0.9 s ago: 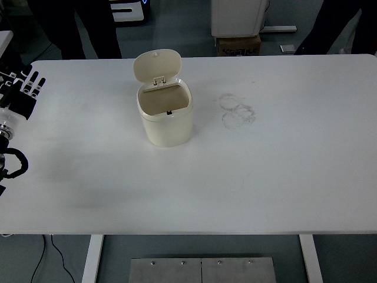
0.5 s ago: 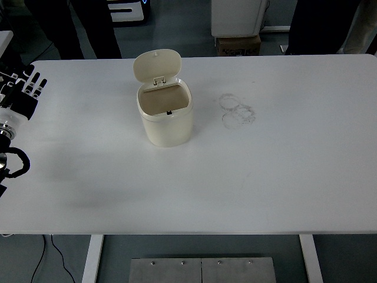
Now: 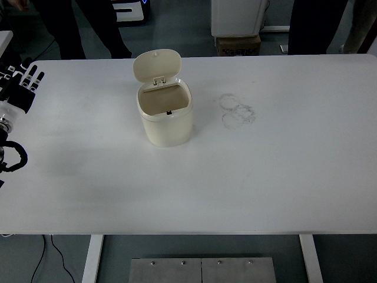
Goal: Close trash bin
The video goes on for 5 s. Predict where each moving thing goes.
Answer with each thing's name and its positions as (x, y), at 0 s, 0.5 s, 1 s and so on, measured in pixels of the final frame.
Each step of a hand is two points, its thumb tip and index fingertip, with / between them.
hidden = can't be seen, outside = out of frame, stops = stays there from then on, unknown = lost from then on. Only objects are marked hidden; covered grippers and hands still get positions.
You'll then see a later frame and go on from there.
cream trash bin lid: (157, 65) (157, 65) (157, 65) (157, 65) (157, 65) (159, 71) (162, 86) (164, 97) stops
left black-and-white robot hand: (30, 58)/(18, 57) (60, 36)/(45, 22) (103, 44)/(99, 16) (141, 58)/(148, 20) (146, 75)/(159, 36) (148, 93)/(167, 55) (156, 111)/(176, 75) (160, 126)/(182, 91) (161, 129)/(183, 94) (161, 129)/(183, 95) (163, 101)/(179, 67)

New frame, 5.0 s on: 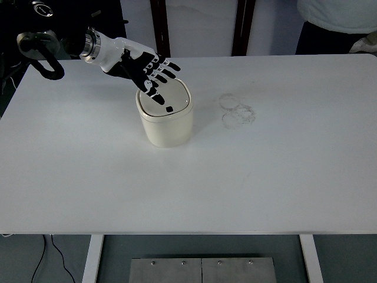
left black-and-white robot hand: (163, 104)/(180, 70) (155, 49)/(160, 21) (109, 11)/(107, 0) (68, 25)/(60, 14) (41, 36)/(30, 27) (40, 46)/(29, 43) (48, 60)/(39, 58) (53, 65)/(43, 62) stops
human hand on the right: outside outside outside outside outside (345, 14)/(329, 17) (317, 39)/(300, 41) (317, 41)/(302, 45) (335, 26)/(321, 31) (354, 31)/(340, 38) outside

